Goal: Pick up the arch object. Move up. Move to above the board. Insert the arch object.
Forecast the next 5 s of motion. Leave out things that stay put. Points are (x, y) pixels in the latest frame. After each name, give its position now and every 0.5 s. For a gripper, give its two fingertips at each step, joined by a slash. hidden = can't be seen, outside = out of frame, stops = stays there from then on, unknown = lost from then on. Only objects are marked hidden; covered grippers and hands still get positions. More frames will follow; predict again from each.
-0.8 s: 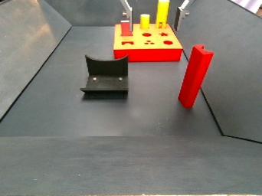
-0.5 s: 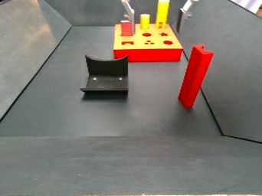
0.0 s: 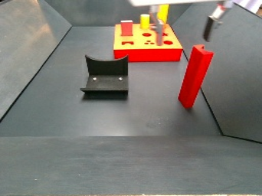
red arch peg: (195, 76) (195, 76) (191, 77) (188, 72) (188, 61) (188, 50) (184, 34) (173, 15) (160, 6) hidden hidden
gripper: (164, 44)/(204, 41) (171, 65)/(207, 61) (179, 71)/(195, 69) (179, 71)/(195, 69) (183, 68)/(199, 66) (187, 50)/(205, 48) (176, 23)/(195, 21) outside outside outside outside

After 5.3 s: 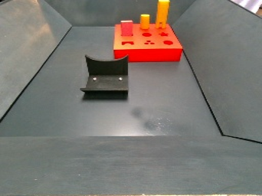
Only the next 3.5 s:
red arch peg: hidden hidden (141, 2) (137, 5) (131, 9) (125, 15) (128, 19) (126, 22)
gripper: outside outside outside outside outside (124, 1)/(124, 4) (127, 7)/(127, 10) (125, 9)/(125, 12)

